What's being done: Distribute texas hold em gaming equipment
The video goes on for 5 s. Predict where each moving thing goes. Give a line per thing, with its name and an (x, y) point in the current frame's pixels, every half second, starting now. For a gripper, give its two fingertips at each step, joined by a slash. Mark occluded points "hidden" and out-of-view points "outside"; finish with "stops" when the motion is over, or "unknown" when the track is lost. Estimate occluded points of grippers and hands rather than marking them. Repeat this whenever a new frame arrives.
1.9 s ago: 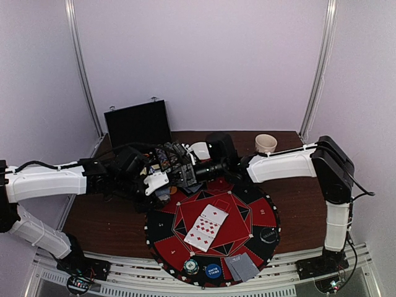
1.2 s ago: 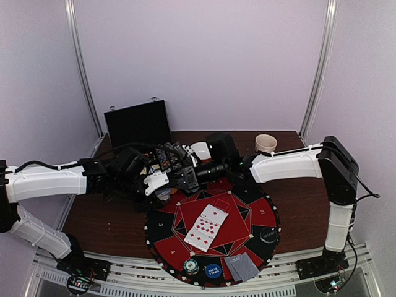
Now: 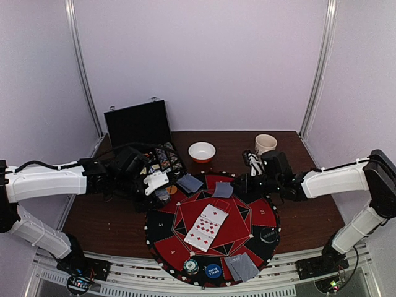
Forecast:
blue-backed playing card: (223, 190) (224, 196) (223, 199) (223, 202) stops
right gripper: (231, 184)/(231, 186) (233, 191)/(233, 193) (232, 195)/(232, 197) (232, 199)/(232, 200) (232, 199)/(232, 201) (232, 200)/(232, 202) (232, 196)/(234, 202) (214, 174)/(216, 183) (179, 179)/(183, 186) (168, 185)/(171, 192) (163, 184)/(166, 191)

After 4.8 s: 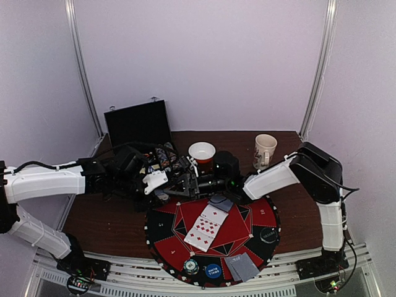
blue-backed playing card: (160, 190) (160, 190) (160, 190) (161, 189) (161, 188) (166, 188) (191, 175) (218, 170) (228, 181) (226, 186) (227, 188)
right gripper: (163, 187)/(166, 193) (162, 181)/(165, 189) (161, 182)/(163, 191) (162, 184)/(164, 191) (164, 185)/(166, 190) (170, 184)/(171, 186) (198, 171)/(198, 173) (226, 169)/(226, 171) (235, 180)/(235, 182) (235, 185)/(235, 187) (235, 187)/(235, 189)

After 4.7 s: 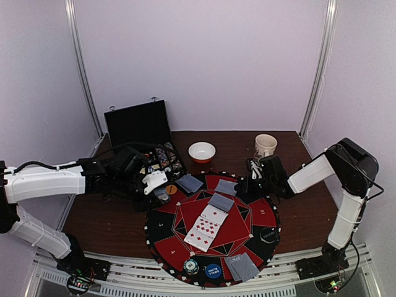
deck of blue-backed cards: (160, 191) (160, 191) (160, 191) (159, 191) (156, 192) (140, 203) (130, 213) stops
left gripper: (158, 201)/(167, 183) (158, 201)/(167, 183) (158, 201)/(167, 183) (158, 201)/(167, 182) (153, 204)/(164, 184) (138, 216)/(147, 196) (131, 223)/(137, 205) (135, 223)/(141, 206) (134, 206)/(140, 193) (109, 176)/(112, 163) (95, 180)/(94, 166)
right gripper: (235, 186)/(235, 188) (236, 188)/(236, 190) (235, 188)/(236, 191) (237, 184)/(238, 190) (243, 172)/(246, 181) (249, 162)/(253, 170) (250, 161)/(255, 170) (250, 161)/(255, 170) (252, 151)/(257, 161) (292, 132)/(293, 145) (317, 142)/(314, 157)

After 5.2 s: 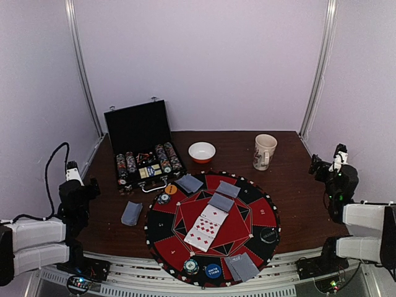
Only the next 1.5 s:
left gripper: (97, 194)/(95, 180) (102, 192)/(101, 178) (106, 194)/(106, 179) (108, 194)/(109, 179)
right gripper: (314, 157)/(311, 172) (306, 164)/(303, 179) (300, 164)/(298, 179) (296, 163)/(296, 179)

